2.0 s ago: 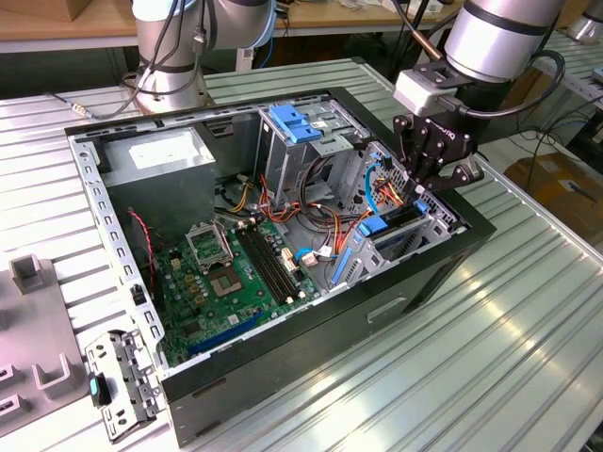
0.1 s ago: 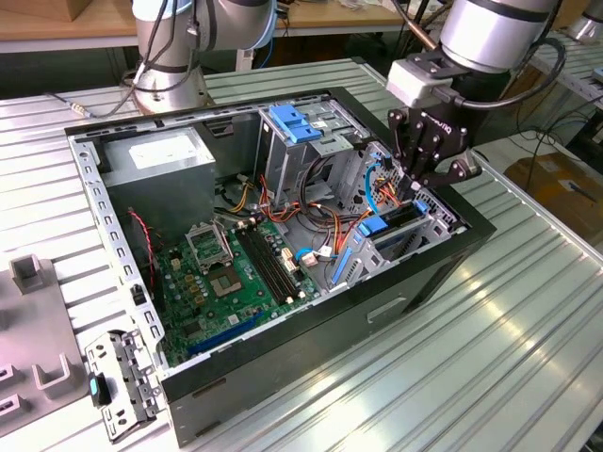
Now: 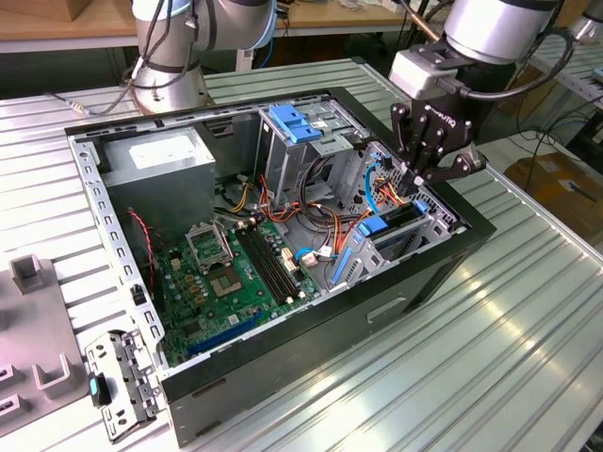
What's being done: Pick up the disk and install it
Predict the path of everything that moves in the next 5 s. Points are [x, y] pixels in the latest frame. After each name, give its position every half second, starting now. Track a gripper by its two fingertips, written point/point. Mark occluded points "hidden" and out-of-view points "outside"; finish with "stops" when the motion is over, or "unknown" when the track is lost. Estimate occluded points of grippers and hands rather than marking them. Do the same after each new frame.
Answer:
gripper: [408, 191]/[408, 191] [417, 172]/[417, 172] [397, 154]/[397, 154] [390, 148]/[390, 148] [389, 148]/[390, 149] [391, 151]/[391, 151] [385, 154]/[386, 155] [378, 156]/[391, 166] [379, 159]/[392, 168] [386, 164]/[389, 165] [385, 164]/[391, 167]

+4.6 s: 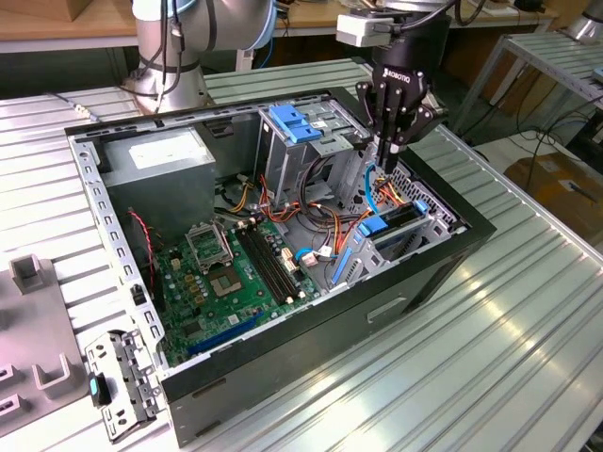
gripper: [386, 164]/[390, 166] [384, 164]/[391, 168] [387, 169]/[390, 171] [373, 177]/[376, 179] [368, 180]/[371, 182] [371, 185]/[374, 187] [377, 183]/[380, 185] [381, 183]/[384, 185] [385, 190]/[388, 192] [388, 193]/[391, 196] [391, 200]/[395, 203]

